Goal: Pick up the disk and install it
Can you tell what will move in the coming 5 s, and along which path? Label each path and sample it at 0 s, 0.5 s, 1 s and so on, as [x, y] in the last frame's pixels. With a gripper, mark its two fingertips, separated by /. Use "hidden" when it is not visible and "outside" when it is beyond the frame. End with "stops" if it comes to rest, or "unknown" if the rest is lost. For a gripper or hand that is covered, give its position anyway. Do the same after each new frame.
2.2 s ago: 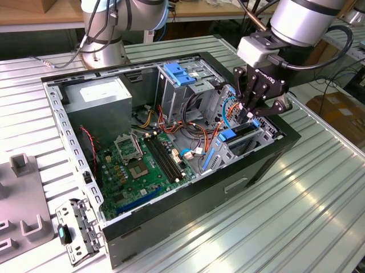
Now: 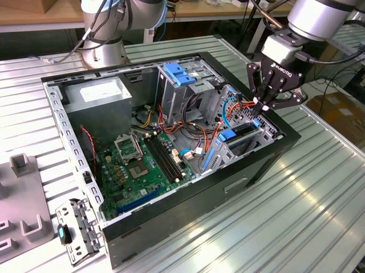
gripper: [256, 113]/[257, 113] [257, 112]/[257, 112] [258, 112]/[258, 112] [261, 110]/[262, 110] [262, 109]/[263, 109] [263, 108]/[263, 108] [262, 106]/[263, 106] [262, 104]/[262, 104] [262, 102]/[263, 102] [263, 101]/[263, 101] [265, 99]/[265, 99]

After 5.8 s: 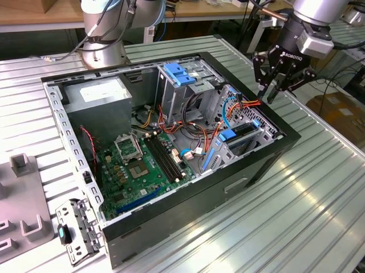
gripper: [260, 97]/[269, 99] [260, 97]/[269, 99] [260, 97]/[269, 99] [261, 97]/[270, 99] [260, 98]/[269, 100] [258, 99]/[267, 100] [261, 99]/[264, 99] [261, 98]/[264, 99] [259, 99]/[262, 100] stops

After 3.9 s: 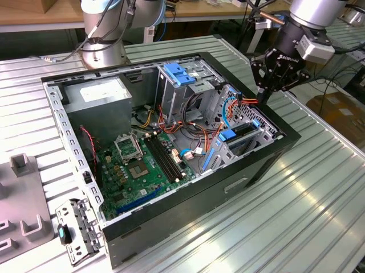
gripper: [260, 99]/[263, 99] [258, 100]/[261, 100] [258, 100]/[260, 100] [255, 100]/[258, 101] [255, 100]/[258, 101] [255, 100]/[258, 101] [255, 100]/[258, 102] [254, 101]/[257, 102] stops

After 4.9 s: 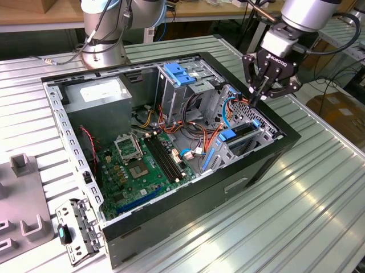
red and orange power cable with black connector: [238, 101] [238, 101] [237, 102] [236, 103] [236, 105] [237, 106] [237, 106] [237, 107] [236, 109] stops
gripper: [252, 101]/[255, 103] [251, 102]/[253, 104] [249, 104]/[251, 106] [247, 105]/[249, 107] [249, 108]/[252, 110] [250, 109]/[252, 111] [250, 109]/[252, 111] [250, 109]/[252, 111] [250, 111]/[252, 113] [249, 113]/[252, 115] [248, 116]/[250, 118]

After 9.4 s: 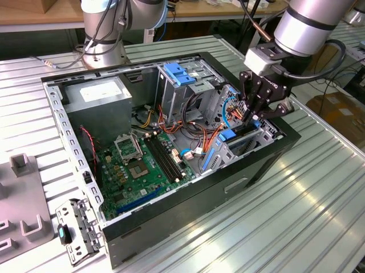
gripper: [247, 120]/[249, 122] [247, 120]/[249, 122] [246, 120]/[248, 123] [245, 119]/[250, 123] [247, 116]/[251, 120] [249, 118]/[250, 118] [250, 117]/[250, 118] [250, 117]/[250, 117] [249, 117]/[249, 118] [247, 118]/[247, 118] [251, 111]/[251, 111]

